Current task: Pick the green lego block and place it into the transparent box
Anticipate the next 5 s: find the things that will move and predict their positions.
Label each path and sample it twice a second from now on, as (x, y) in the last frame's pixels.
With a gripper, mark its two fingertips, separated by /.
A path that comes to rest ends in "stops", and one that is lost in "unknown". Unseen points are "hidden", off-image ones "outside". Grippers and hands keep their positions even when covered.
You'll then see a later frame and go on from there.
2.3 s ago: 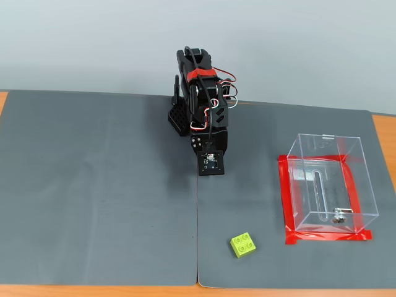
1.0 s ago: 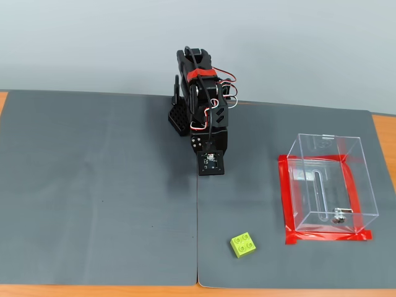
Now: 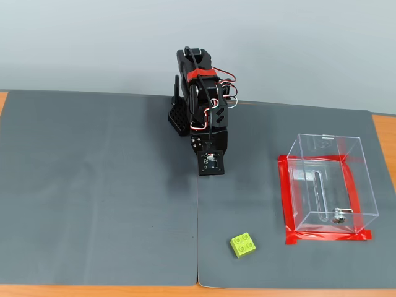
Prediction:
gripper: (211, 178)/(211, 178) (211, 178)/(211, 178) (211, 178)/(211, 178) (212, 176)/(212, 176) (214, 170)/(214, 170) (233, 192)/(233, 192) (253, 209)/(241, 213) (257, 225)/(229, 234) (262, 238)/(238, 252) (260, 238)/(236, 253) (258, 243)/(234, 258)

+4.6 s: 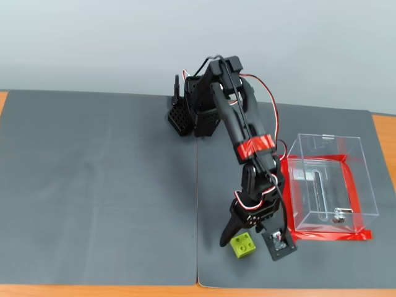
green lego block: (243, 245) (243, 245) (243, 245) (244, 245) (248, 245) (252, 245) (281, 215) (309, 185) (337, 155) (343, 161) (349, 167)
gripper: (258, 238)/(234, 253) (257, 243)/(233, 258) (254, 244)/(231, 258) (256, 247)/(232, 261) (256, 247)/(247, 252) (259, 249)/(249, 254) (273, 236)/(262, 241) (301, 202)/(291, 208) (344, 158)/(338, 167) (347, 162)/(343, 170) (358, 162)/(353, 174)

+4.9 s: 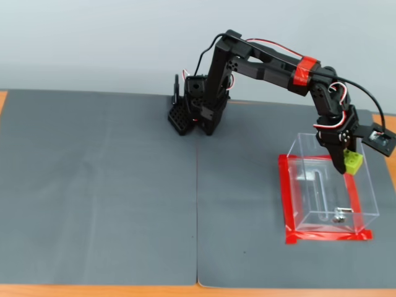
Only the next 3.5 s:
green lego block: (351, 162) (338, 185) (333, 194) stops
gripper: (358, 162)/(354, 171) (357, 166)/(350, 180) (348, 172)/(348, 172) (258, 168)/(258, 168) (209, 168)/(209, 168) (204, 185)/(204, 185) (209, 185)/(209, 185) (209, 177)/(209, 177)

